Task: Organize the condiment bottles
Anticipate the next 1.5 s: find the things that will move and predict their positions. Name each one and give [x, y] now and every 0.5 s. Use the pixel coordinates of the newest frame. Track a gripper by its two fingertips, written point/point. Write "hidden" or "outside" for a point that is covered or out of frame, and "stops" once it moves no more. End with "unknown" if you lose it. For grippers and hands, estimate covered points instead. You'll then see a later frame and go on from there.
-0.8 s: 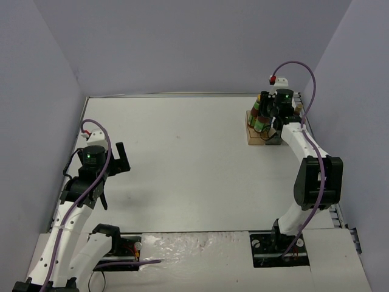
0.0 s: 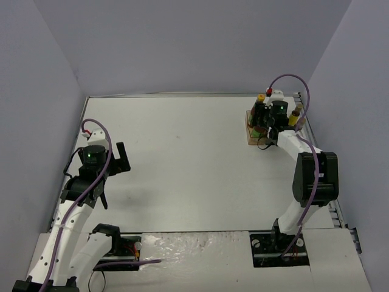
robot's right gripper: [254, 118]/[266, 118] [262, 102]/[284, 104] [279, 128]/[306, 128] [280, 154]/[306, 156]

